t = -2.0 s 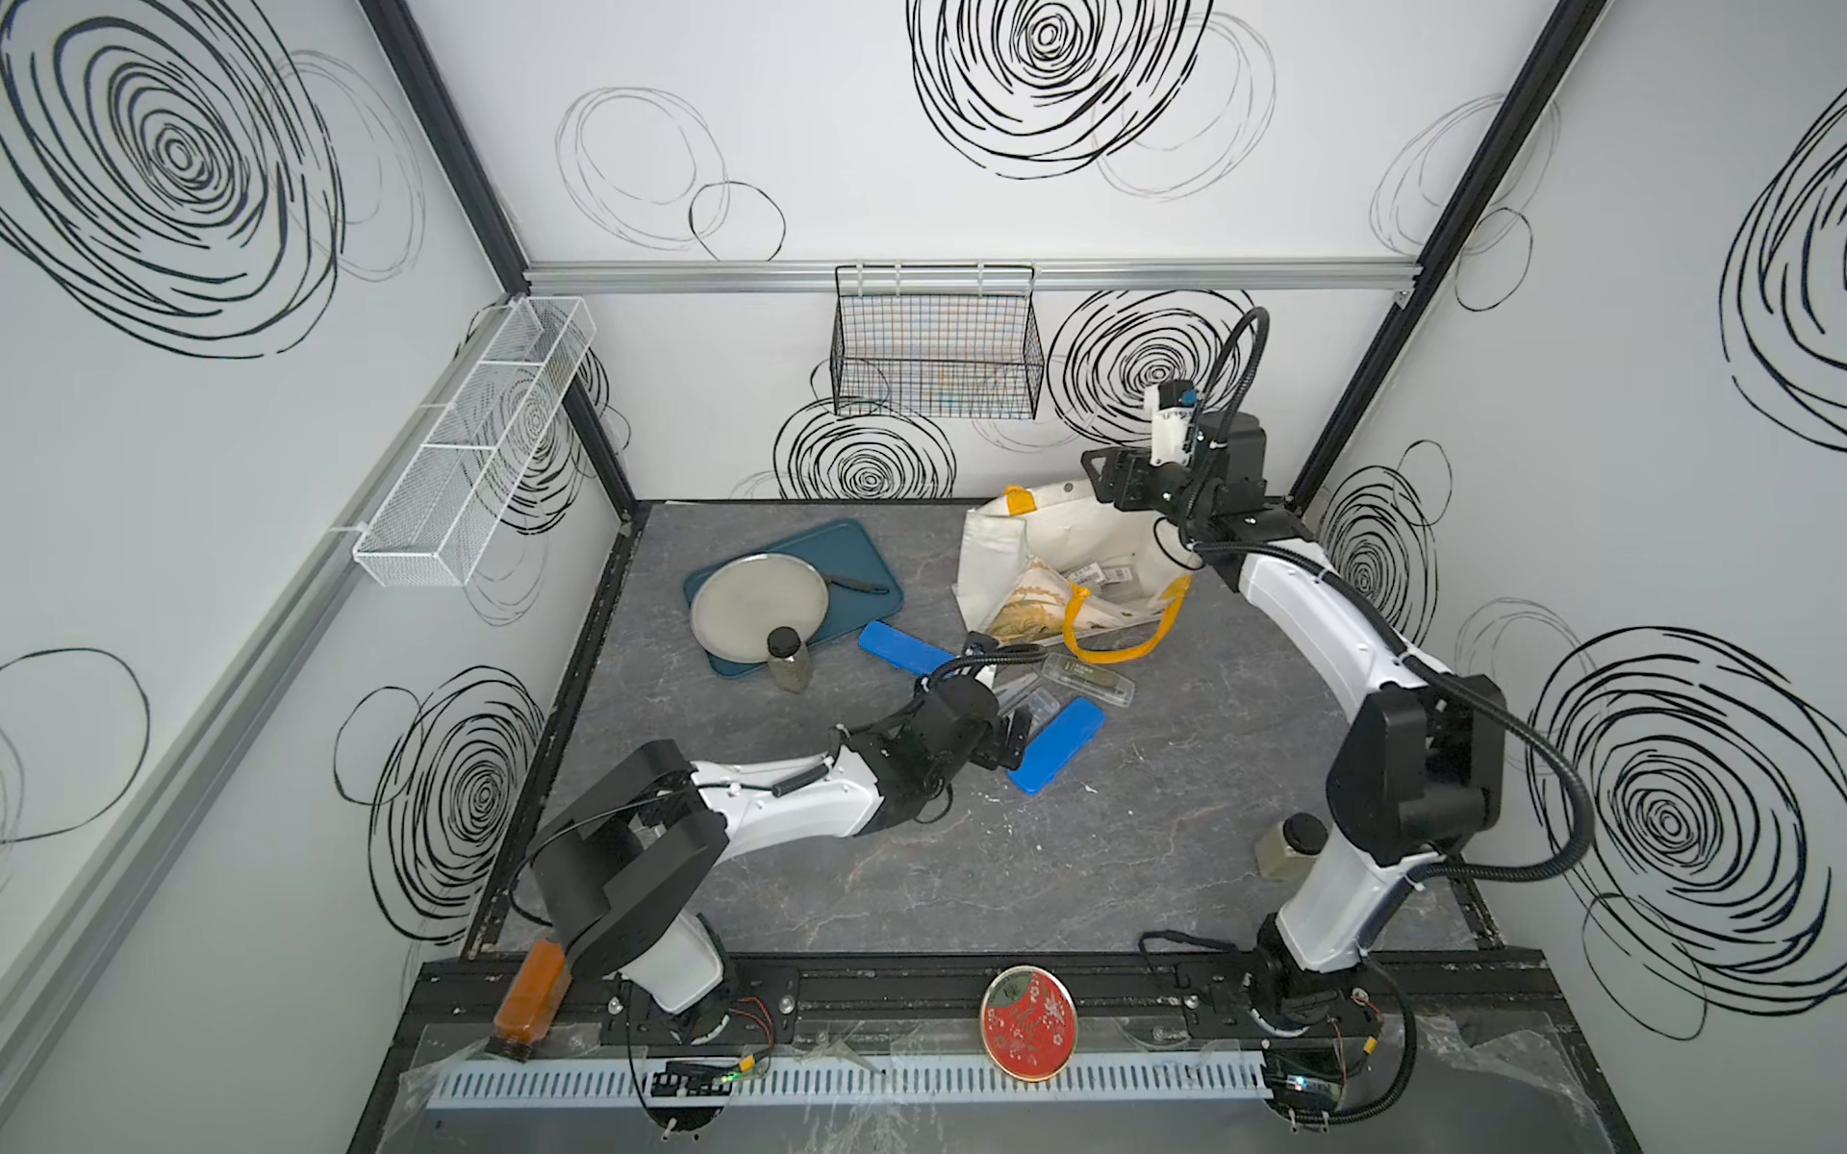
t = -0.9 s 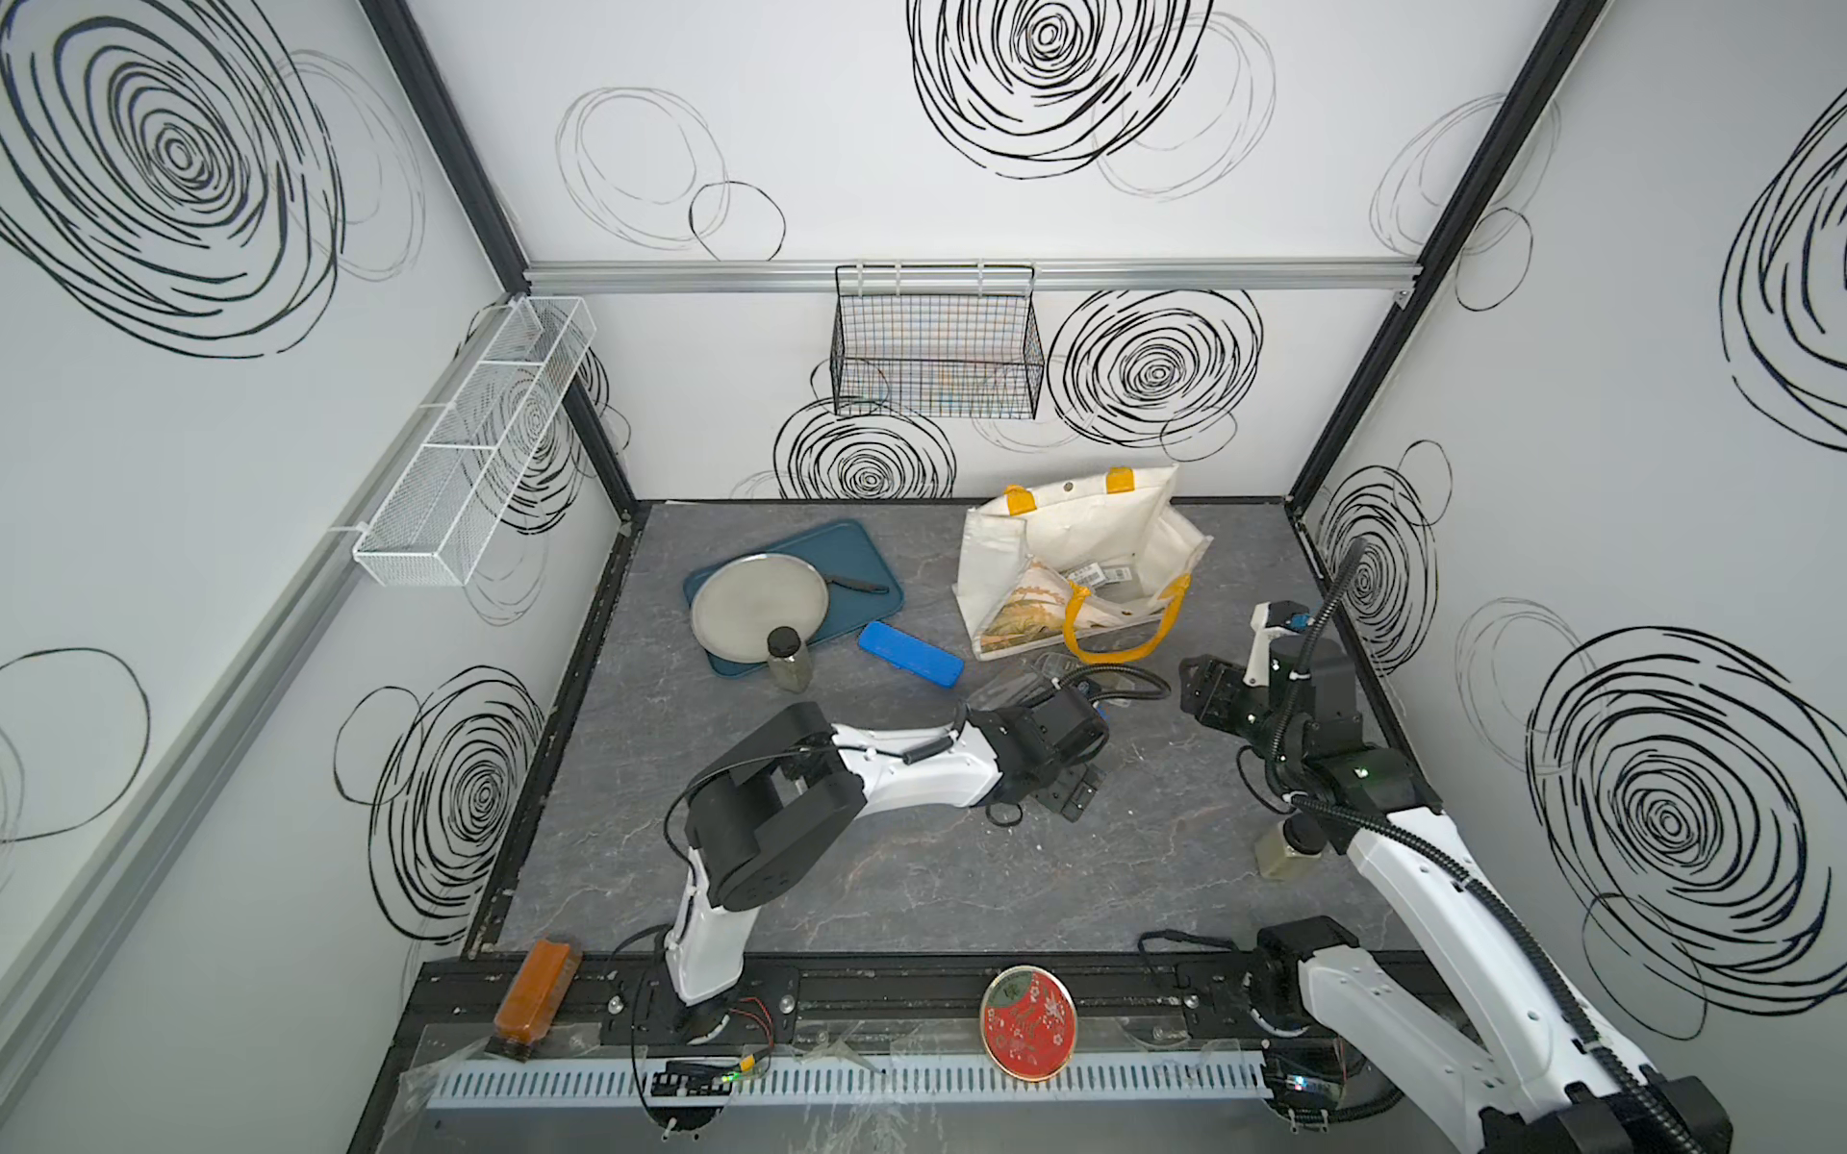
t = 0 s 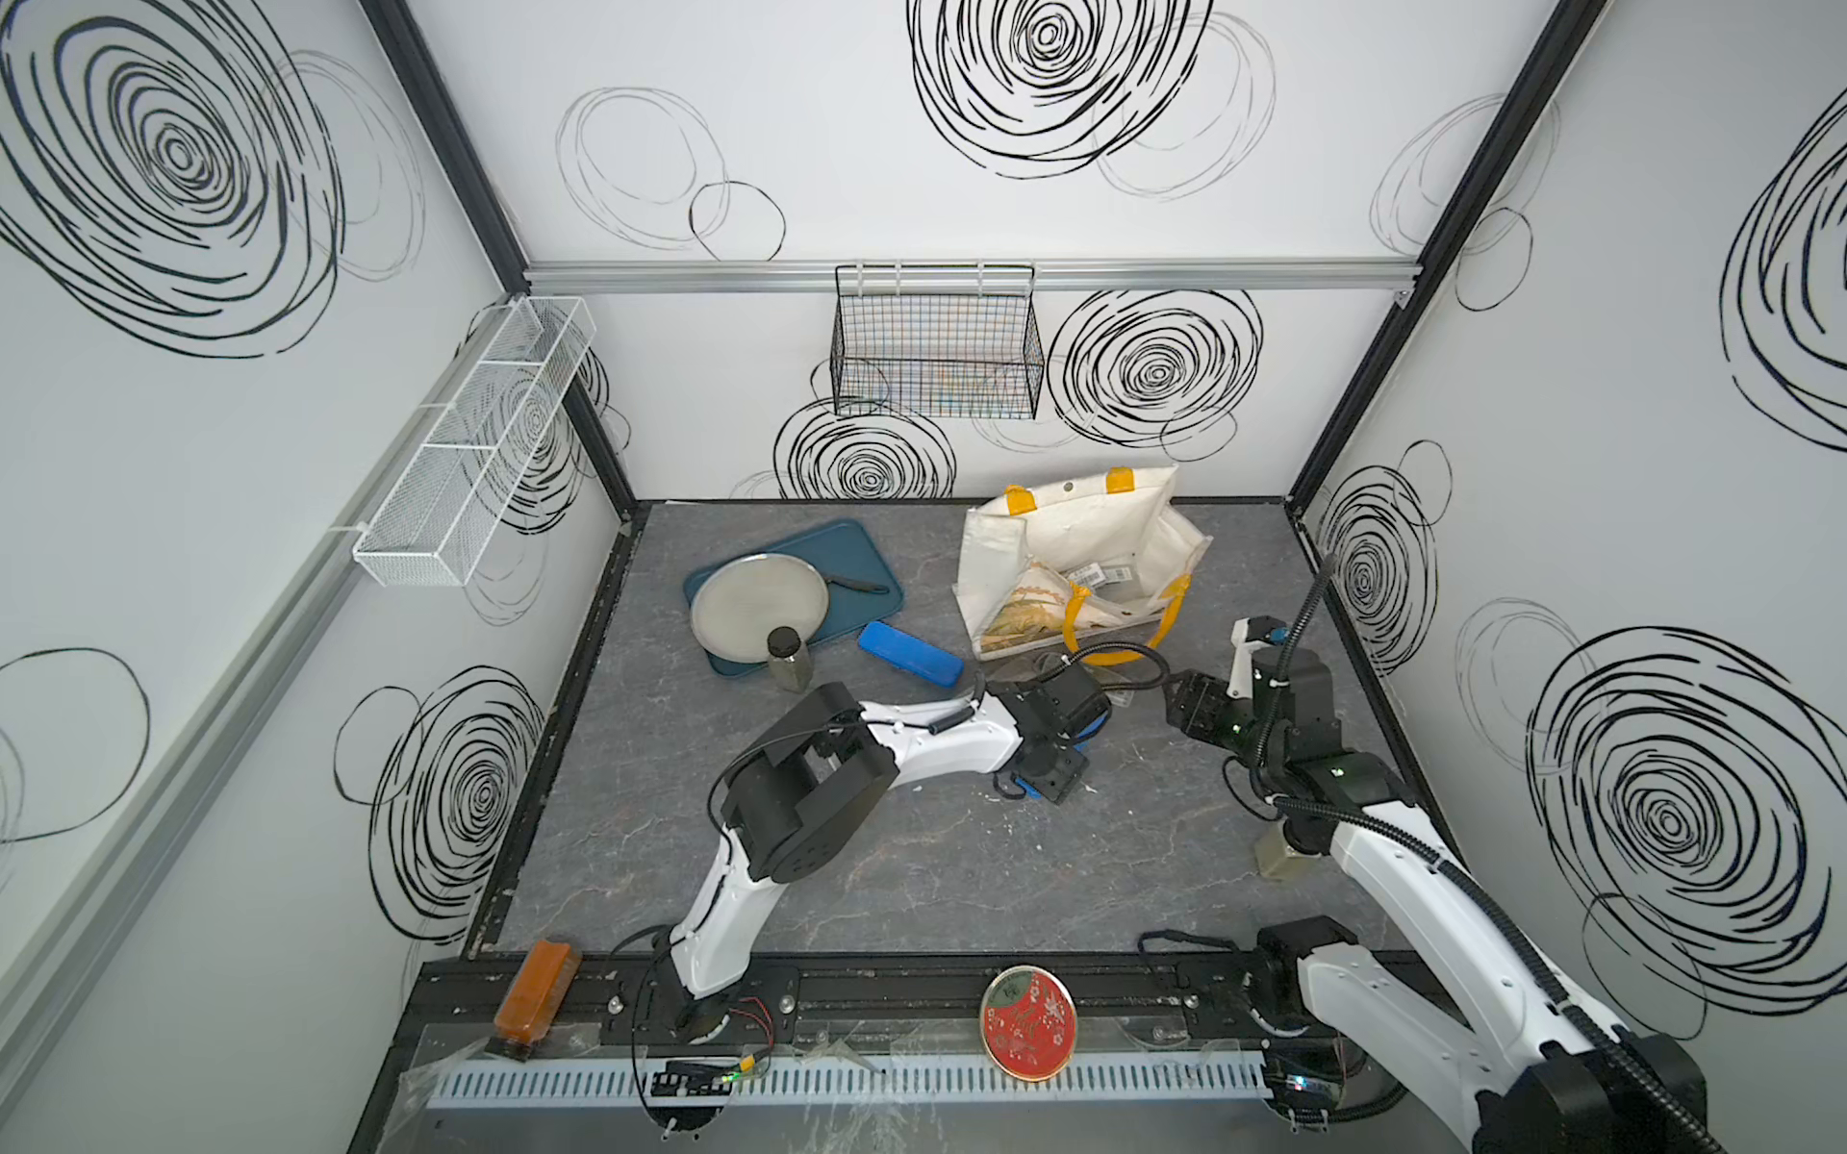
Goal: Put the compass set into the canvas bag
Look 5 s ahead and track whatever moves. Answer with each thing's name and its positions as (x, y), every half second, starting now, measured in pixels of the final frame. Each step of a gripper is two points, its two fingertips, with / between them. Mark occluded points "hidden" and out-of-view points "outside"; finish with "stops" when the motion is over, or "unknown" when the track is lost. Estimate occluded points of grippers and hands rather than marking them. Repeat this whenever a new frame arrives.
blue plastic case: (1059, 750) (1057, 750) (1061, 743) (1046, 686) (1030, 642) (1023, 623) (1017, 612) (1069, 535) (1115, 512) (1099, 545) (1093, 566)
robot's left gripper: (1029, 753)/(1068, 783) (1031, 761)/(1062, 787) (1022, 760)/(1053, 786) (1012, 719)/(1046, 742) (1011, 662)/(1048, 679) (1002, 646)/(1041, 661) (991, 638)/(1046, 658) (966, 650)/(1034, 677) (954, 684)/(1022, 711) stops
robot's right gripper: (1165, 682)/(1210, 698) (1162, 679)/(1207, 692) (1150, 667)/(1194, 673) (1106, 628)/(1136, 625) (1034, 624)/(1058, 615) (1011, 609)/(1024, 605) (1010, 597)/(1018, 595) (1049, 526)/(1057, 526) (1127, 469)/(1140, 470) (1089, 538)/(1108, 540) (1087, 487)/(1120, 486)

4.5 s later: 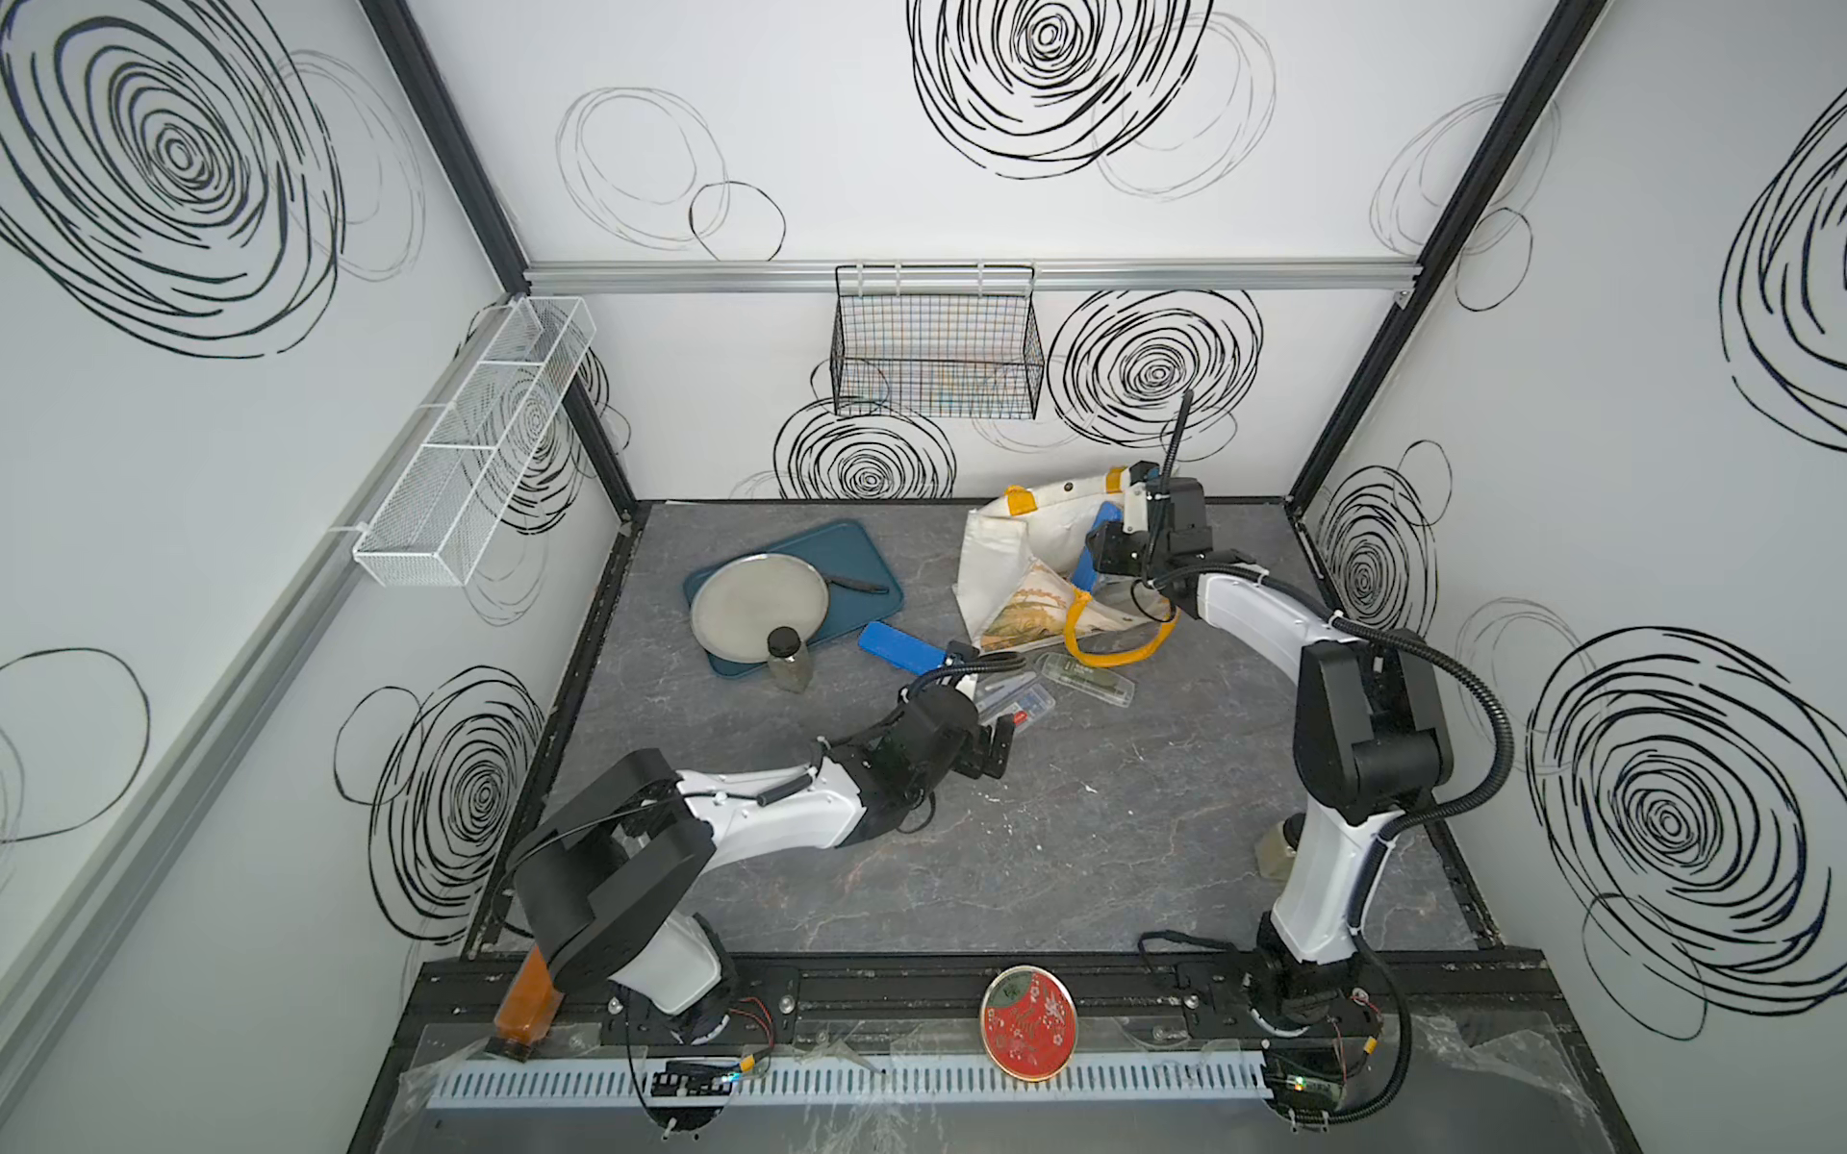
blue plastic case: (1097, 548) (1092, 567) (1088, 586) (1088, 586) (1088, 586) (1088, 586) (1088, 586) hidden (1088, 586) stops
clear case with red label: (1019, 713) (1019, 713) (1019, 713) hidden hidden hidden (1004, 710) (981, 655) (961, 640) stops
robot's left gripper: (943, 694)/(1011, 719) (955, 688)/(1022, 714) (976, 705)/(1037, 736) (1004, 723)/(1060, 760) (1010, 721)/(1053, 746) (1014, 744)/(1041, 762) (987, 709)/(1017, 725) (964, 668)/(996, 678) (949, 657)/(982, 664) stops
robot's right gripper: (1088, 538)/(1108, 540) (1088, 485)/(1121, 483) (1142, 584)/(1181, 584) (1150, 591)/(1188, 594) (1148, 593)/(1185, 597) (1148, 599)/(1184, 603) (1086, 604)/(1120, 601) (992, 609)/(1010, 604) (970, 600)/(987, 594) (956, 617)/(970, 609) (950, 611)/(956, 609)

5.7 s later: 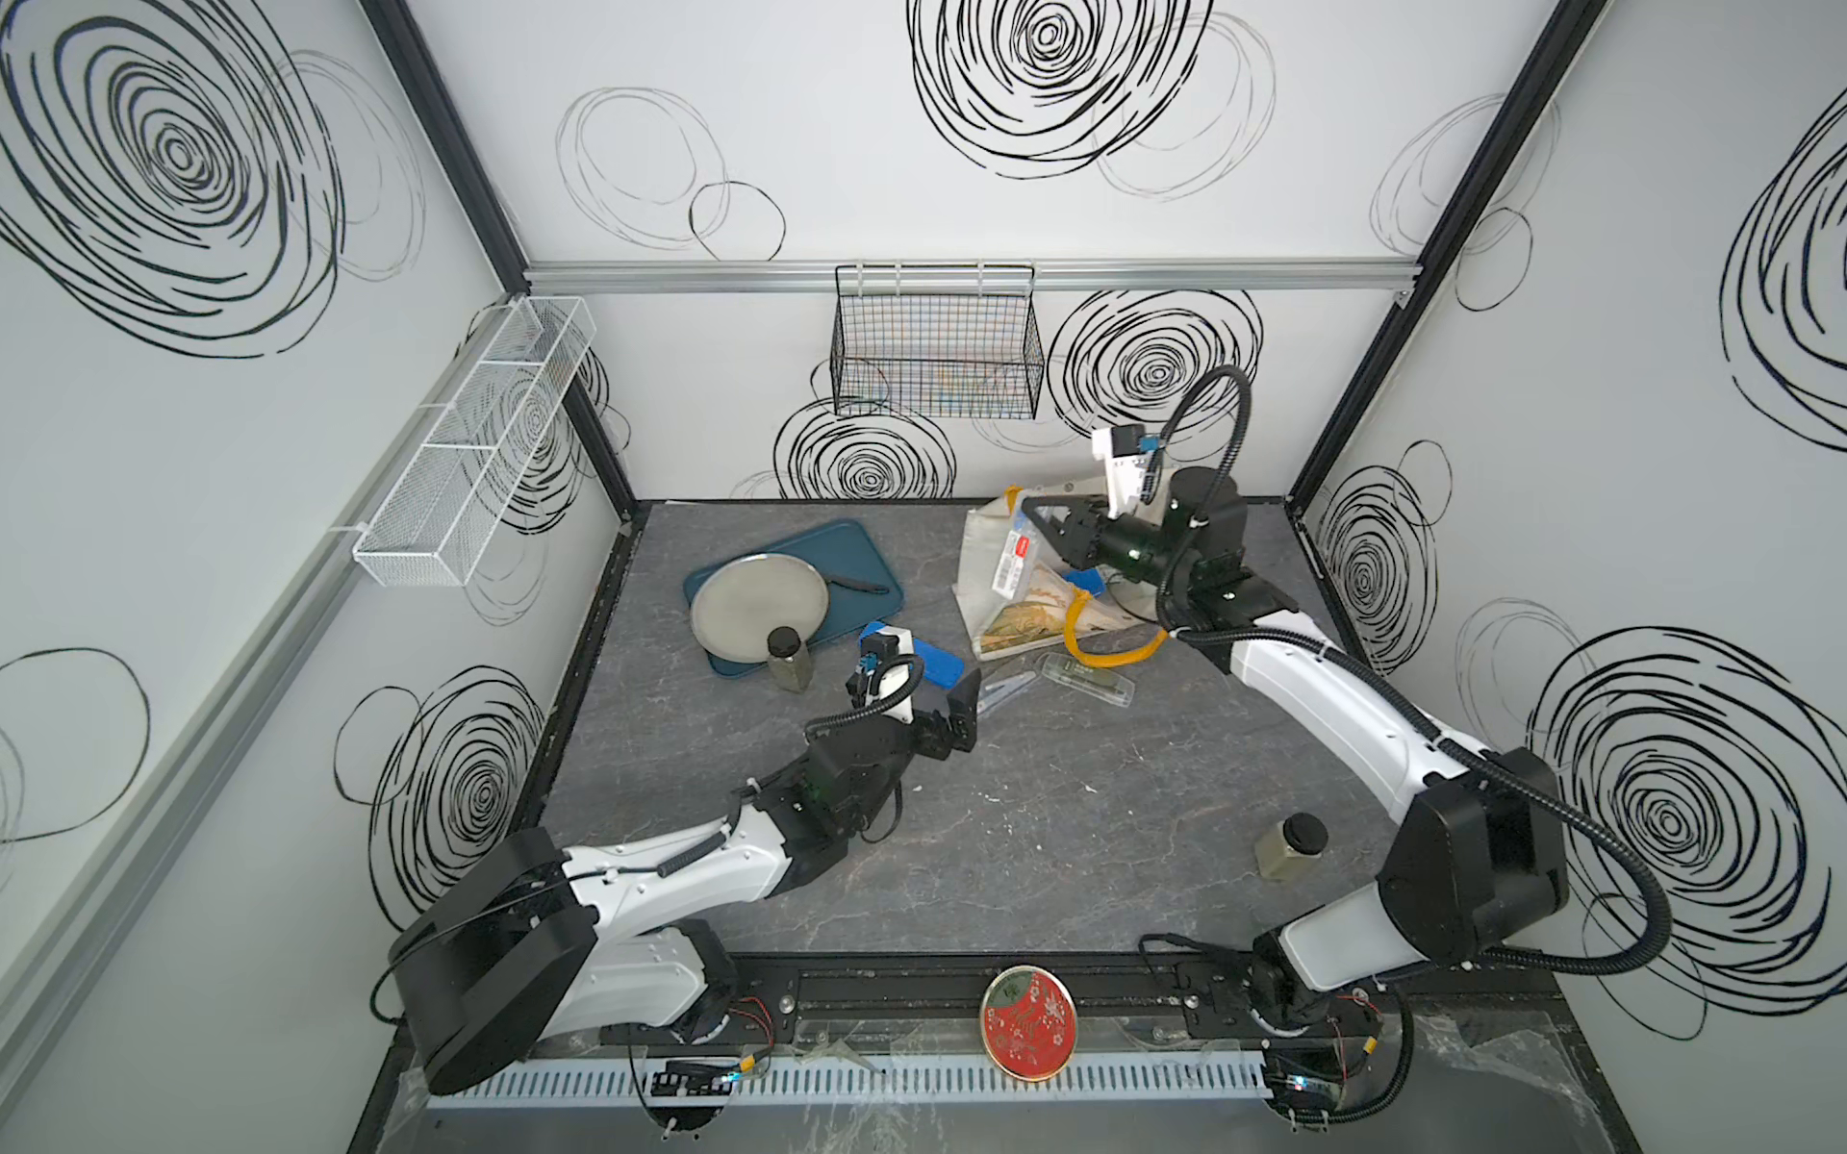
clear case with red label: (1019, 557) (1104, 527) (1091, 570) (1094, 585) hidden hidden hidden hidden hidden hidden hidden
robot's left gripper: (907, 659)/(978, 672) (907, 666)/(977, 679) (906, 672)/(976, 681) (891, 673)/(964, 671) (869, 675)/(934, 657) (886, 664)/(945, 639) (877, 673)/(937, 655) (865, 698)/(922, 687) (893, 698)/(934, 693) (890, 701)/(925, 696) (873, 686)/(910, 680)
robot's right gripper: (1027, 503)/(1035, 502) (1131, 470)/(1143, 472) (1087, 534)/(1101, 536) (1092, 489)/(1119, 488) (1050, 596)/(1075, 581) (1037, 633)/(1060, 615) (1047, 634)/(1071, 615) (1045, 635)/(1069, 617) (1044, 636)/(1068, 618) (1038, 636)/(1061, 618) (1005, 611)/(1026, 594)

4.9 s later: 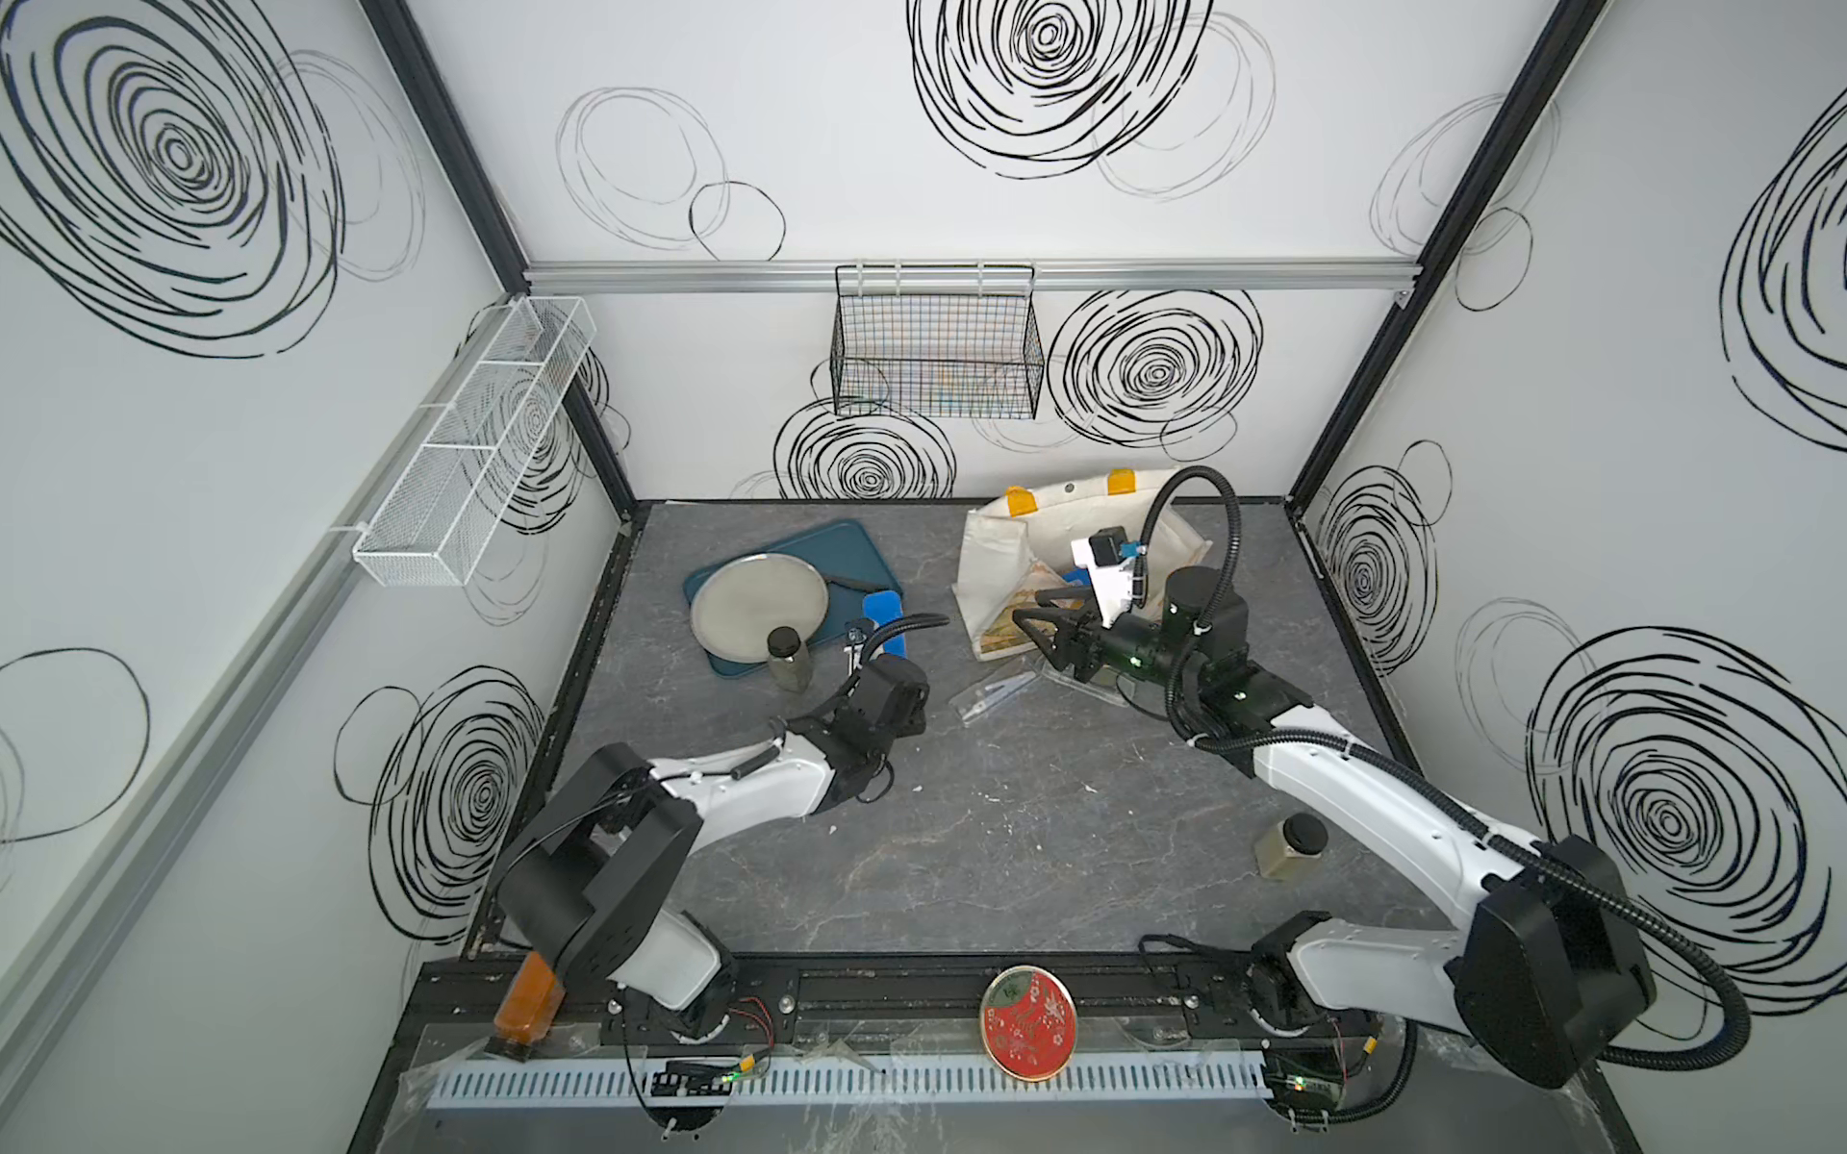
blue plastic case: (889, 643) (900, 617) (897, 612) (892, 612) (945, 568) (1081, 486) (1097, 532) (1106, 563) (1110, 584) stops
robot's left gripper: (875, 689)/(912, 683) (890, 665)/(926, 665) (892, 656)/(929, 658) (878, 655)/(934, 658) (872, 660)/(940, 667) (895, 669)/(962, 679) (935, 674)/(1004, 693) (940, 686)/(1007, 709) (949, 694)/(1011, 727) (952, 683)/(1005, 713) (969, 695)/(1003, 717)
robot's right gripper: (1013, 615)/(1035, 598) (939, 569)/(958, 553) (882, 601)/(896, 591) (879, 598)/(885, 595) (912, 563)/(919, 560) (1105, 455)/(1118, 454) (1102, 533)/(1121, 534) (1100, 507)/(1128, 508) (1111, 543)/(1142, 539) (1118, 559)/(1154, 554) (1118, 561)/(1153, 557)

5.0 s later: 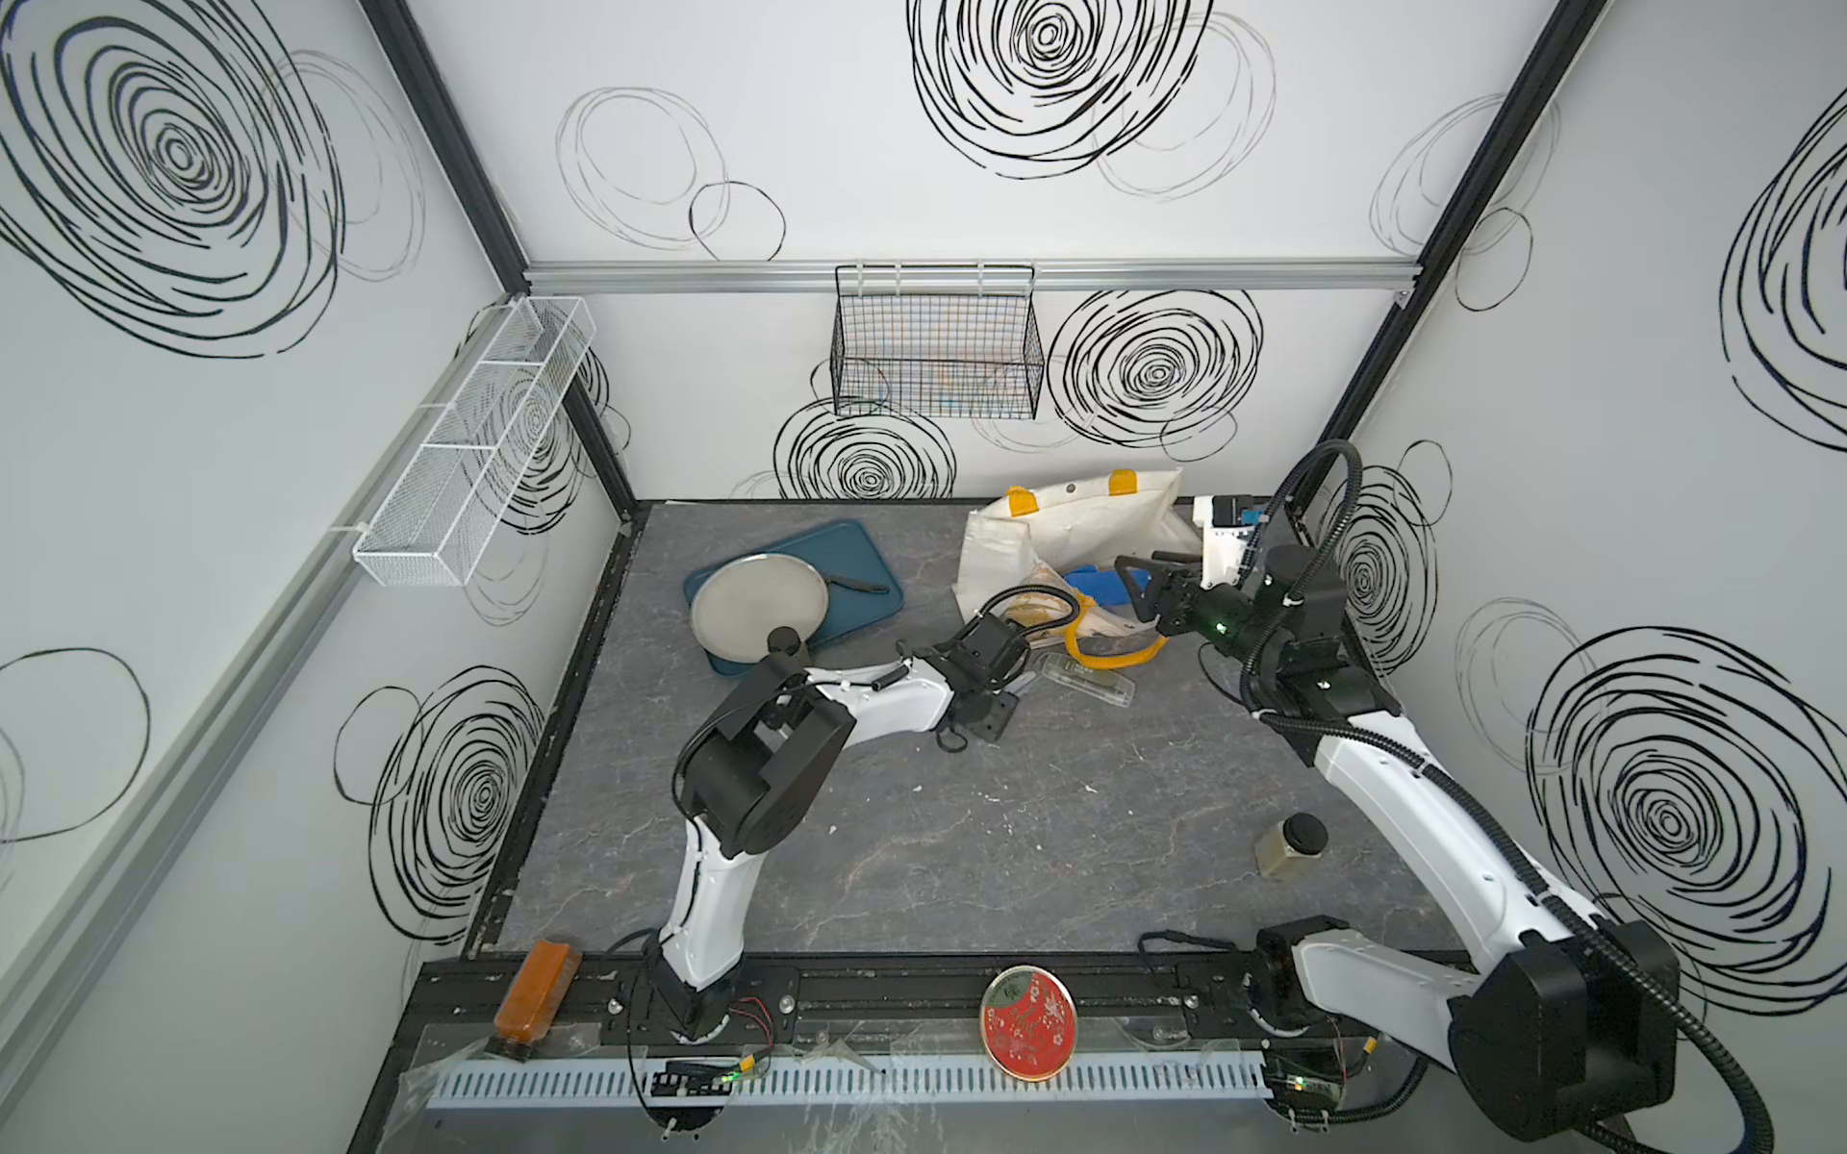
clear compass case: (998, 692) hidden (974, 726) (967, 739) (967, 739) hidden hidden (952, 669) (955, 642) stops
robot's left gripper: (969, 695)/(1003, 717) (964, 711)/(994, 730) (942, 702)/(977, 719) (937, 666)/(982, 682) (952, 718)/(1011, 744) (944, 737)/(993, 756) (946, 733)/(978, 744) (932, 700)/(966, 707) (942, 657)/(975, 664) stops
robot's right gripper: (1118, 561)/(1153, 557) (1115, 560)/(1149, 556) (1084, 568)/(1116, 563) (1008, 580)/(1037, 570) (1064, 549)/(1102, 545) (1071, 566)/(1110, 561) (1067, 565)/(1105, 558) (1050, 567)/(1085, 560) (983, 589)/(1007, 579) (936, 613)/(952, 605) (931, 609)/(938, 606)

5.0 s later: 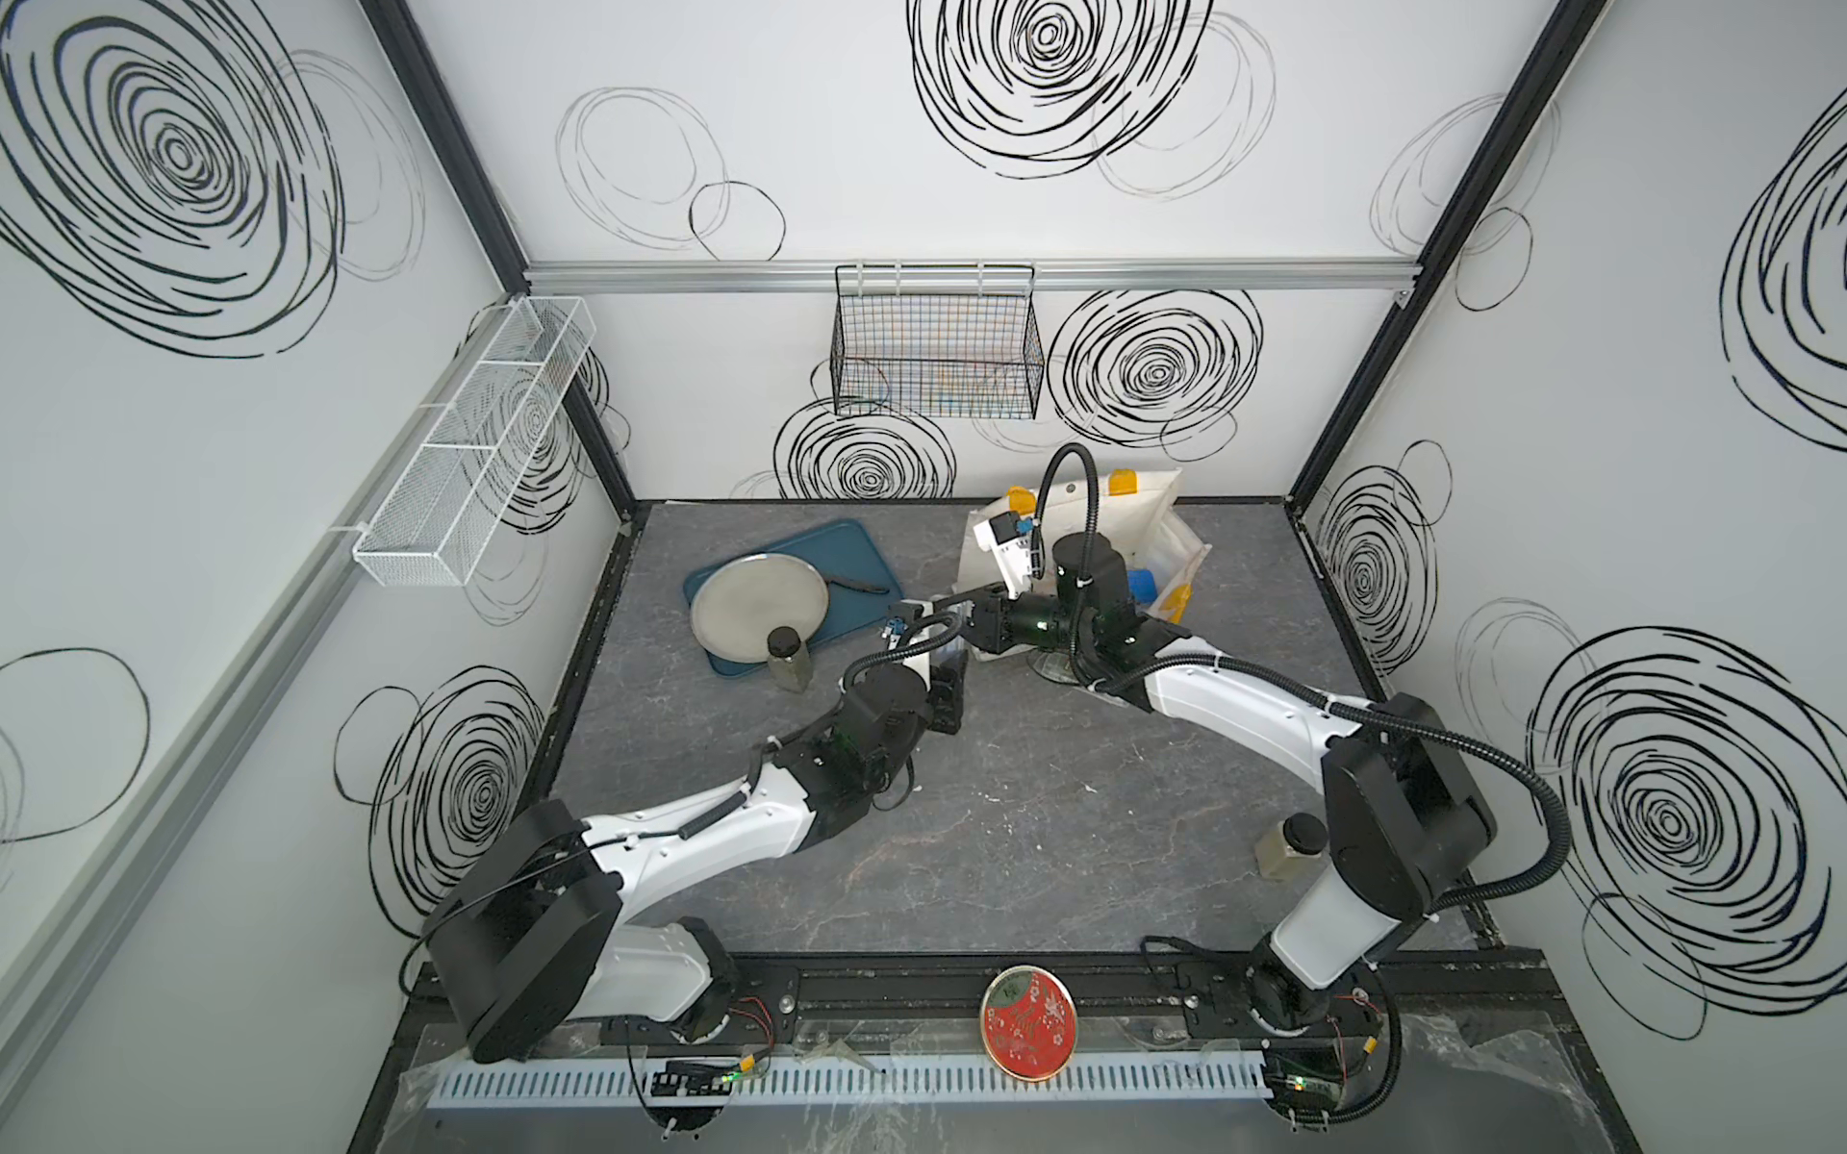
clear compass case: (950, 640) (1007, 600) (1065, 560) (1112, 535) (1115, 568) hidden hidden (1126, 579) stops
robot's left gripper: (932, 649)/(966, 655) (901, 658)/(972, 674) (890, 666)/(958, 681) (877, 669)/(945, 679) (851, 672)/(919, 675) (825, 677)/(894, 674) stops
robot's right gripper: (931, 609)/(938, 606) (933, 574)/(939, 571) (1088, 451)/(1097, 451) (1108, 485)/(1120, 486) (1078, 496)/(1102, 498) (1006, 561)/(1030, 547) (1002, 680)/(1031, 669) (1051, 672)/(1085, 665) (1048, 678)/(1084, 669) (1036, 691)/(1083, 670) (1061, 684)/(1109, 664)

